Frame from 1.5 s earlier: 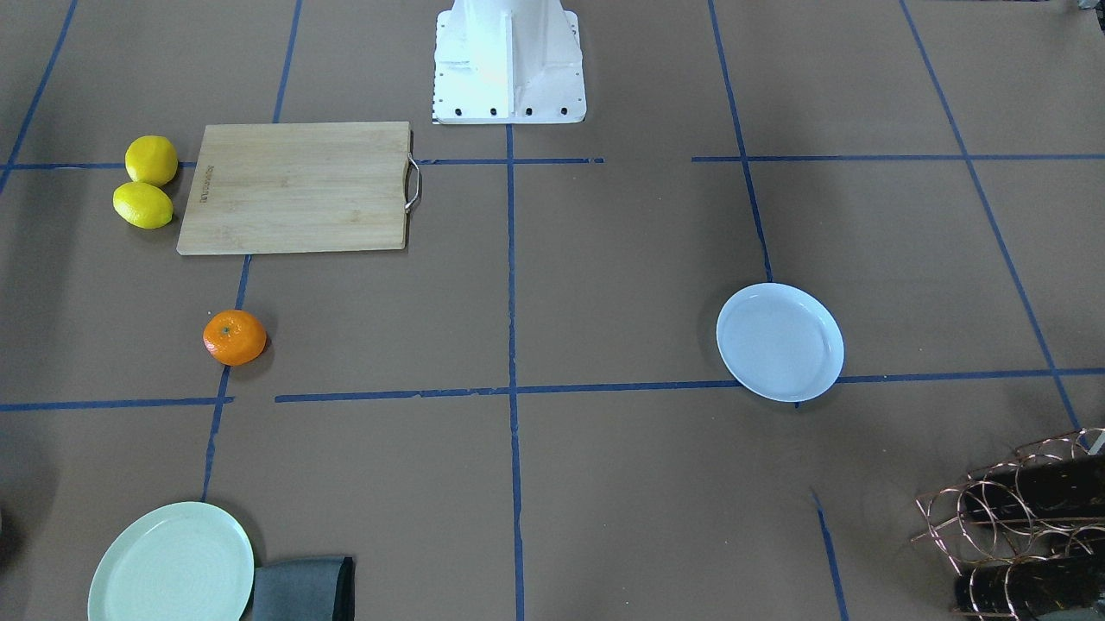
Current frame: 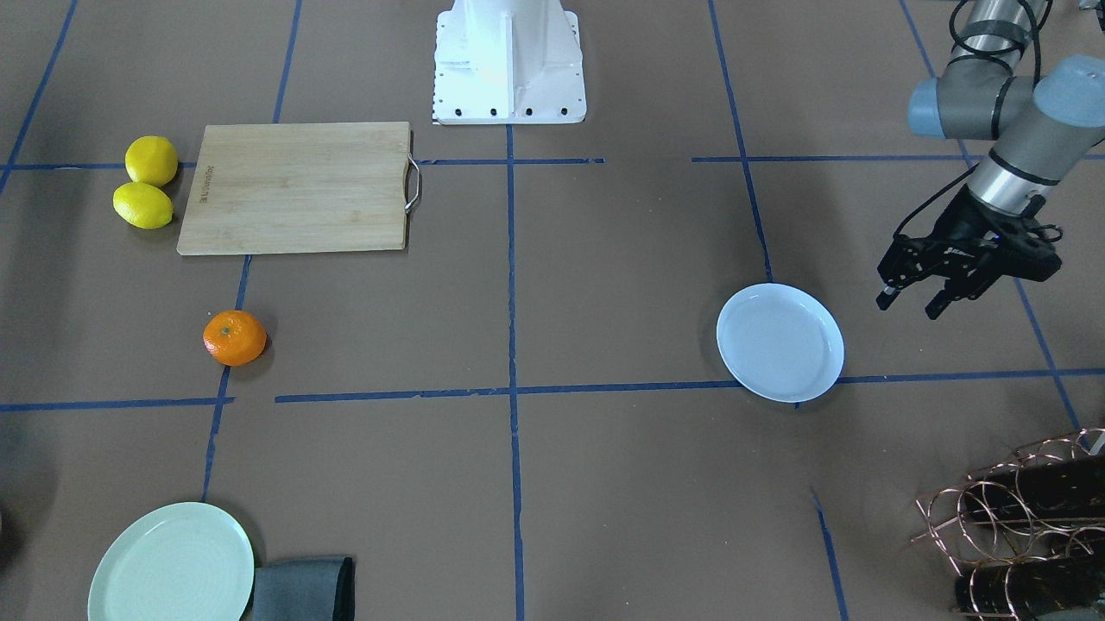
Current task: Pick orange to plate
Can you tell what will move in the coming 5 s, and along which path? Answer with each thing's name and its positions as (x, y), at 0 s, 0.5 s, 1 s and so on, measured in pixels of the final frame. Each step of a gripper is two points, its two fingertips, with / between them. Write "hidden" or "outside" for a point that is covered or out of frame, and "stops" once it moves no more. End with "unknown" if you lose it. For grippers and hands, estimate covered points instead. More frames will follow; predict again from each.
pale blue plate: (780, 342) (780, 342) (780, 342) (766, 341) (714, 337) (631, 333) (548, 328) (514, 326) stops
right gripper: (882, 305)/(932, 316) (856, 320)/(895, 328) (830, 335)/(858, 339) (817, 339)/(832, 340) (771, 334)/(779, 334) (688, 326)/(696, 326) (605, 319)/(612, 319) (623, 303)/(654, 309) (708, 282)/(779, 297) (1002, 266)/(1090, 290) outside

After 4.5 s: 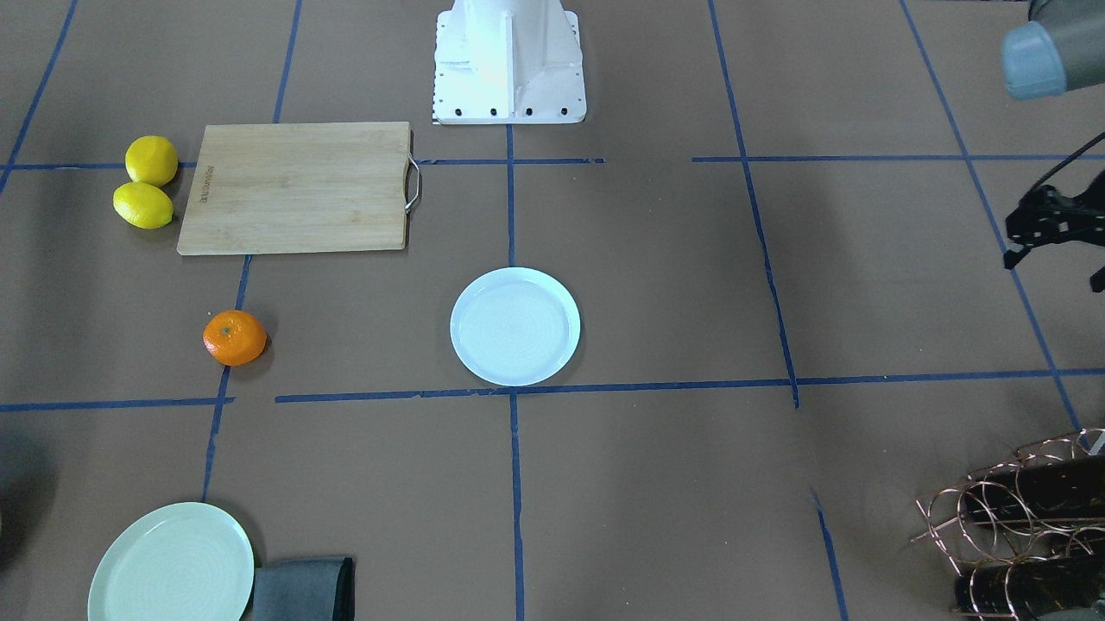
orange: (235, 336) (235, 336) (235, 336) (235, 336) (235, 337) (239, 338) (278, 327) (317, 317) (396, 314) (489, 314) (518, 316)
left gripper: outside outside outside (187, 354)/(264, 342) (193, 353)/(267, 340) (208, 351)/(275, 338) (248, 339)/(312, 329) (288, 328)/(349, 320) (367, 322)/(426, 319) (461, 320)/(517, 322) (486, 324)/(548, 327)

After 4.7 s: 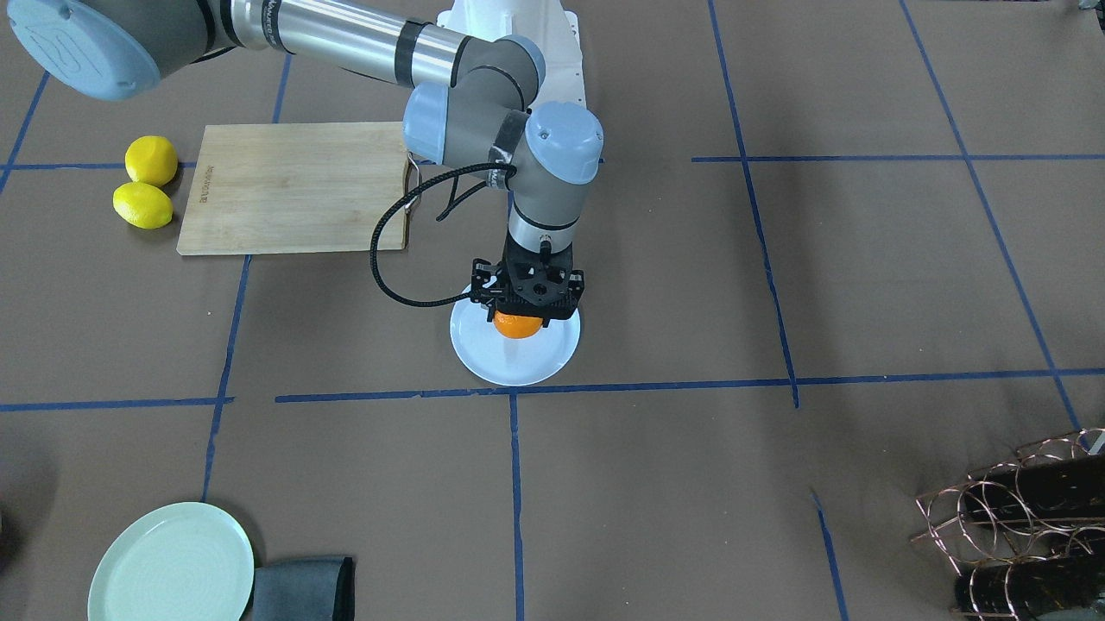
left gripper: (490, 319)/(546, 323) (484, 326)/(550, 328) (477, 332)/(553, 334) (370, 343)/(449, 347) (99, 361)/(169, 371) outside outside outside outside outside outside

